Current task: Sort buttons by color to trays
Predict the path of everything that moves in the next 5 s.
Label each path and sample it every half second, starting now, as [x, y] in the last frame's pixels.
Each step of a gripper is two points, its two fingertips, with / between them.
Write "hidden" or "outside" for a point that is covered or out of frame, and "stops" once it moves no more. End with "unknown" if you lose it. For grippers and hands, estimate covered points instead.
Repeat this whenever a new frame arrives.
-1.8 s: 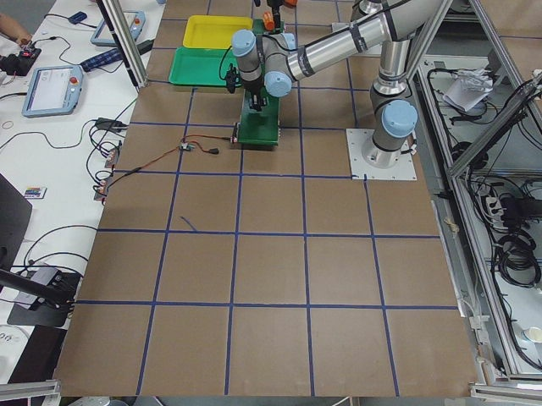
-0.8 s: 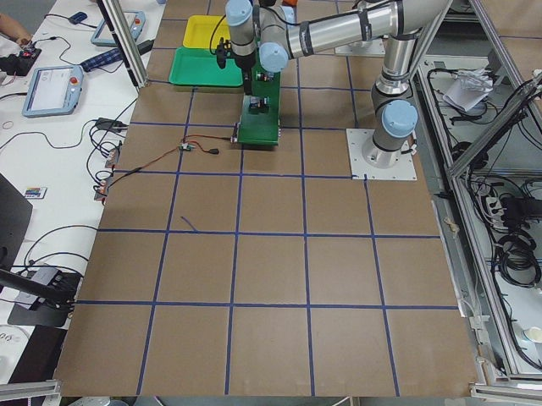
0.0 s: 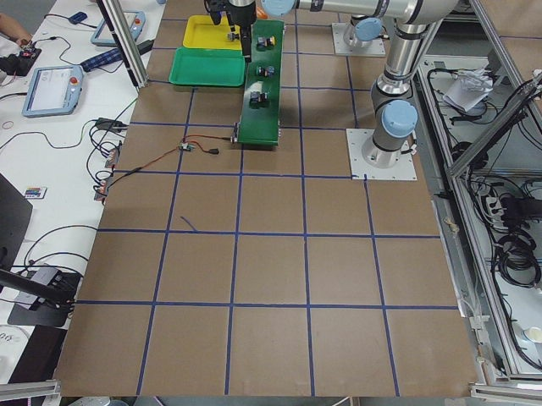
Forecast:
yellow push button: [266, 41] [267, 39] [267, 37] [266, 34] [254, 31] [231, 28] [232, 35] [234, 41] stops
green push button: [265, 71] [266, 69] [266, 66] [266, 64] [266, 61] [267, 59] [267, 56] [268, 54] [268, 52] stops
green push button: [258, 97] [259, 94] [259, 91] [260, 89] [260, 86] [261, 83] [261, 80] [261, 77] [261, 75] [262, 72] [263, 70]
robot's left gripper: [249, 62]/[248, 45] [261, 63]/[260, 46] [256, 65]/[255, 48] stops
robot's right gripper: [234, 32]/[234, 24] [246, 30]/[245, 20] [263, 39]/[262, 30] [266, 41]/[265, 37] [251, 36]/[250, 32] [231, 33]/[230, 28] [235, 34]/[234, 24] [250, 33]/[248, 23] [263, 44]/[260, 34] [271, 53]/[269, 42] [274, 55]/[271, 45]

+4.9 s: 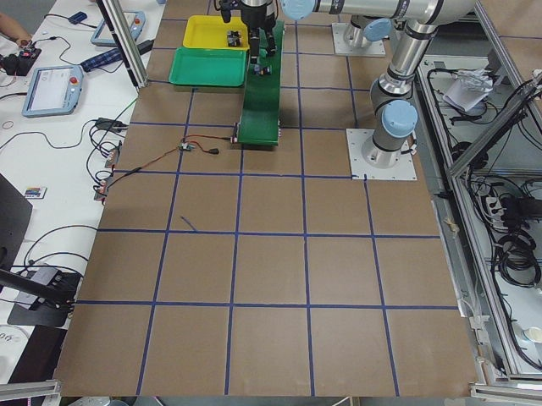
green push button: [268, 50] [257, 46] [246, 43] [235, 39] [231, 53] [229, 66] stops
green push button: [263, 70] [263, 68] [263, 66] [263, 64] [263, 62] [263, 59] [262, 57] [262, 54] [249, 47] [229, 38] [222, 42]
robot's right gripper: [274, 55]/[271, 44] [272, 56]/[270, 47] [263, 49]/[262, 45] [236, 46]/[235, 42] [231, 48]/[229, 40] [251, 47]/[249, 36] [264, 59]/[262, 47] [265, 61]/[263, 53] [252, 51]/[251, 46] [225, 41]/[225, 36] [223, 39]/[223, 28]

